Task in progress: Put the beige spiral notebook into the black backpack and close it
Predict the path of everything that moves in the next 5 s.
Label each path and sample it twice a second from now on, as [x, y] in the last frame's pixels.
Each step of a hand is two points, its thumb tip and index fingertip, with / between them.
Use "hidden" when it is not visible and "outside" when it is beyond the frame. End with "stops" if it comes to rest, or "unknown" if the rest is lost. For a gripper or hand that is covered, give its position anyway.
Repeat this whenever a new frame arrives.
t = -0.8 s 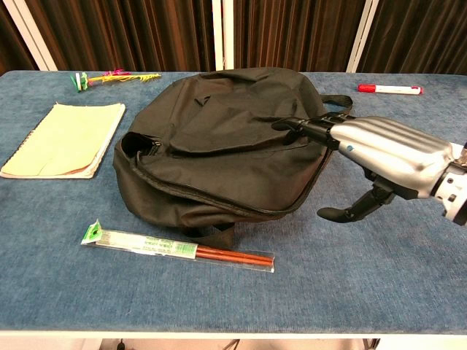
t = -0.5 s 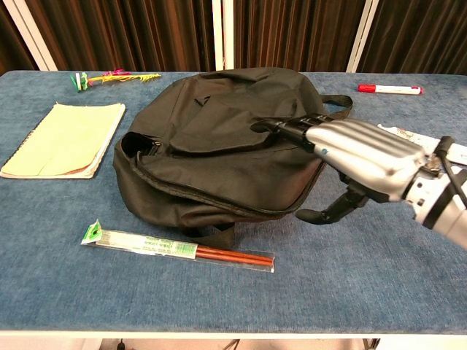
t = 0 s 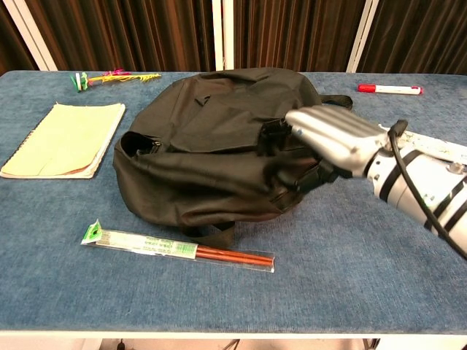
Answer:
beige spiral notebook: [66, 141] [66, 141] [66, 141] [66, 141] [66, 141] [78, 140] [100, 138] [116, 133] [120, 128] [120, 128] [110, 122]
black backpack: [225, 149] [236, 140] [240, 134] [243, 133] [243, 136] [243, 138] [248, 137] [255, 136] [255, 136] [255, 136] [255, 133]
left robot hand: outside outside outside [0, 149]/[9, 102] [9, 150]/[30, 104] [30, 153]/[59, 106] [56, 154]/[81, 106] [74, 142]/[93, 104] [82, 136]/[96, 110] [83, 136]/[91, 114] [74, 123]/[75, 106]
right robot hand: [279, 177]/[260, 153] [311, 112]/[300, 91] [303, 72]/[296, 53] [305, 62]/[298, 44] [304, 70]/[298, 51] [305, 74]/[298, 55] [310, 71]/[303, 53] [313, 70]/[306, 52] [314, 69]/[308, 51] [314, 69]/[308, 51] [314, 59]/[307, 40]

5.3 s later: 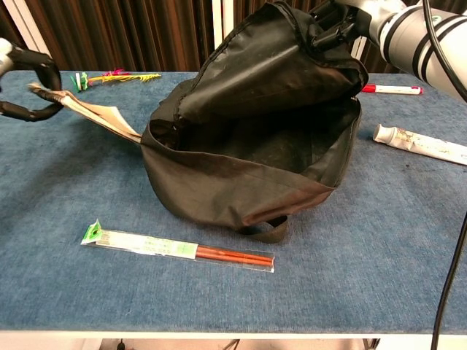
beige spiral notebook: [93, 114] [48, 79] [69, 68] [167, 69] [206, 81] [227, 92] [239, 120] [241, 135] [228, 135] [217, 139] [216, 141]
black backpack: [255, 127] [253, 121] [250, 119] [247, 117] [244, 116] [242, 117] [241, 119] [240, 120] [239, 122] [238, 123] [239, 130]
left robot hand: [61, 105]/[57, 91] [19, 69]/[6, 52] [38, 66]/[23, 49] [143, 68]/[125, 52] [190, 77]/[179, 60] [213, 105]/[207, 89] [237, 142]/[236, 127] [243, 150]/[242, 136] [221, 149]/[226, 130] [182, 145]/[193, 110] [152, 128]/[159, 82]
right robot hand: [312, 44]/[305, 24] [300, 31]/[295, 10] [287, 17]/[283, 0] [276, 2]/[272, 0] [273, 1]/[269, 0] [266, 0]/[263, 0] [264, 0]/[261, 0] [262, 0]/[259, 0] [260, 2]/[257, 0] [264, 6]/[260, 0] [272, 44]/[264, 28]

